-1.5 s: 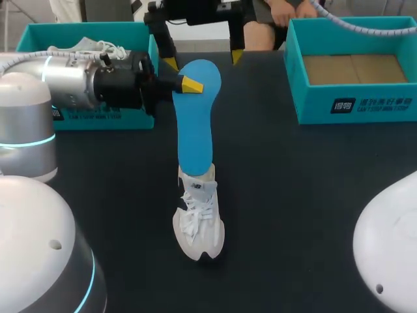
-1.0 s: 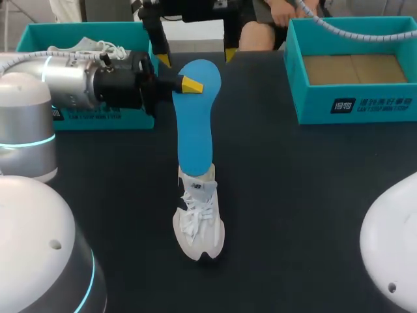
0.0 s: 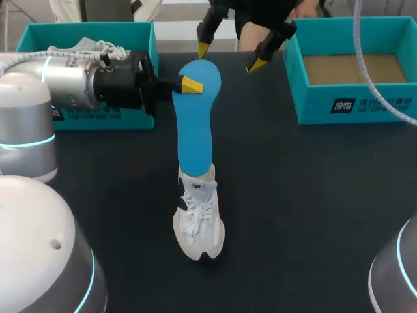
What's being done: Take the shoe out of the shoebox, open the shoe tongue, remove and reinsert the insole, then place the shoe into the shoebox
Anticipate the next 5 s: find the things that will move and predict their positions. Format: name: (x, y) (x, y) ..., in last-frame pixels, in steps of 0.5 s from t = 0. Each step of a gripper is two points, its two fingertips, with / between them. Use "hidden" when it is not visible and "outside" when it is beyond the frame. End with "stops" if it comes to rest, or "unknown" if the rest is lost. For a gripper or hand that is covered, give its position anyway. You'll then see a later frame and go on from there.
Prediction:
blue and black insole: (196, 114) (196, 114) (196, 115) (196, 115) (196, 115) (195, 114) (195, 104) (193, 86) (191, 75) (187, 72) (178, 70)
robot's left gripper: (202, 94)/(202, 92) (202, 94)/(202, 92) (202, 94)/(202, 92) (202, 94)/(202, 92) (202, 94)/(202, 92) (202, 94)/(202, 92) (198, 86)/(198, 85) (198, 82)/(197, 81) (196, 78)/(195, 79) (194, 79)/(194, 82) (181, 72)/(181, 75)
robot's right gripper: (201, 60)/(244, 72) (206, 57)/(242, 75) (211, 63)/(237, 85) (218, 65)/(234, 91) (229, 81)/(240, 107) (243, 86)/(246, 112) stops

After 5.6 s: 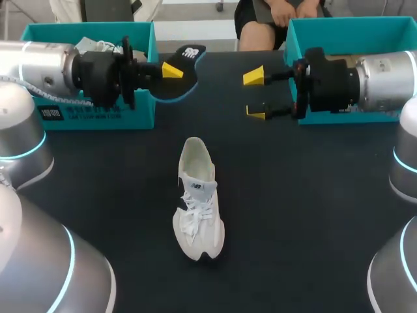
blue and black insole: (178, 74) (186, 81) (204, 85) (215, 86) (215, 87) (218, 85) (224, 77) (225, 62) (222, 67) (216, 74) (203, 95)
robot's left gripper: (182, 80)/(182, 82) (188, 88)/(188, 90) (209, 93)/(209, 95) (220, 93)/(220, 95) (219, 93)/(219, 95) (218, 89)/(218, 95) (186, 74)/(186, 110) (166, 86)/(164, 126) (168, 84)/(166, 122) (165, 113)/(159, 149) (159, 143)/(154, 177)
robot's right gripper: (243, 86)/(246, 112) (234, 89)/(238, 115) (210, 96)/(214, 116) (206, 103)/(208, 112) (207, 105)/(208, 108) (209, 105)/(209, 106) (218, 99)/(218, 100) (217, 92)/(217, 92) (217, 92)/(218, 92) (211, 108)/(211, 107) (198, 127)/(198, 127)

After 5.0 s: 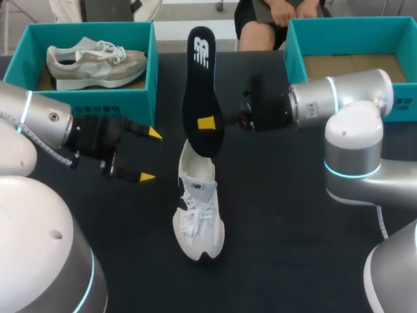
blue and black insole: (203, 95) (199, 101) (197, 103) (194, 105) (191, 111) (194, 118) (192, 128) (191, 140) (191, 142) (191, 145) (192, 149)
robot's left gripper: (159, 143)/(154, 177) (161, 151)/(157, 184) (161, 151)/(157, 184) (163, 151)/(159, 184) (167, 148)/(164, 181) (172, 148)/(171, 180) stops
robot's right gripper: (198, 127)/(198, 127) (193, 135)/(193, 135) (193, 135)/(193, 134) (192, 133)/(192, 132) (187, 143)/(187, 142) (191, 149)/(191, 148) (188, 159)/(187, 159) (187, 172)/(187, 171) (188, 173)/(188, 172) (188, 177)/(188, 177) (186, 171)/(188, 166)

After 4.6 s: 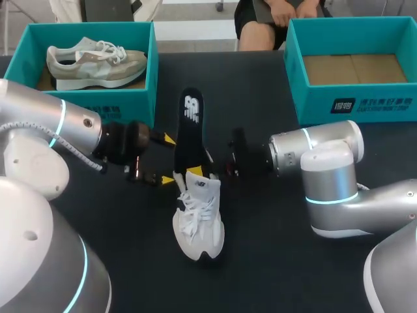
blue and black insole: (192, 146) (192, 150) (193, 153) (194, 157) (196, 165) (197, 173) (197, 177) (196, 179) (196, 186) (196, 191) (197, 193)
robot's right gripper: (187, 177)/(188, 176) (186, 169)/(188, 164) (188, 155)/(189, 151) (190, 173)/(191, 173) (190, 166)/(191, 163) (191, 164)/(191, 164) (192, 177)/(192, 177) (192, 162)/(192, 160) (191, 175)/(192, 175) (190, 169)/(191, 168) (193, 167)/(193, 167)

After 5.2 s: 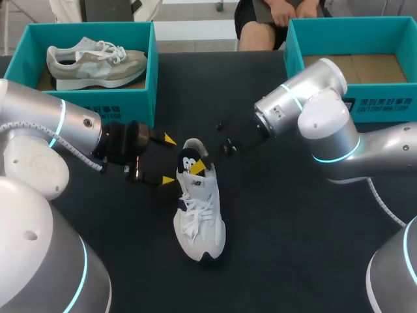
blue and black insole: (196, 198) (197, 198) (197, 198) (201, 197) (204, 197) stops
robot's left gripper: (173, 150)/(172, 182) (173, 150)/(172, 182) (173, 150)/(172, 182) (173, 150)/(172, 182) (173, 150)/(172, 182) (173, 150)/(172, 182) (173, 150)/(172, 182) (173, 150)/(172, 182) (154, 140)/(154, 170) (120, 123)/(125, 152) (109, 114)/(117, 142)
robot's right gripper: (191, 176)/(192, 176) (190, 169)/(191, 168) (186, 163)/(187, 163) (184, 162)/(185, 161) (178, 148)/(179, 145) (190, 131)/(191, 129) (198, 129)/(198, 129) (198, 127)/(198, 127) (205, 140)/(205, 140) (201, 157)/(201, 157) (199, 161)/(199, 161)

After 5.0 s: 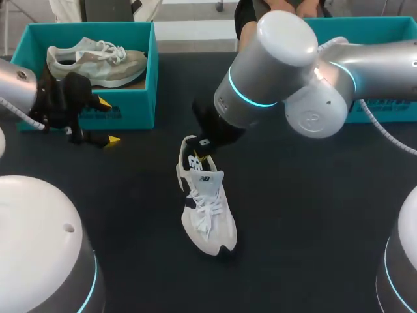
robot's right gripper: (199, 161)/(199, 161) (201, 170)/(201, 170) (203, 180)/(203, 180) (198, 180)/(198, 180) (199, 168)/(199, 168) (194, 174)/(194, 174) (201, 175)/(201, 175) (201, 182)/(203, 181) (185, 187)/(212, 179) (180, 182)/(214, 172) (180, 172)/(216, 161)

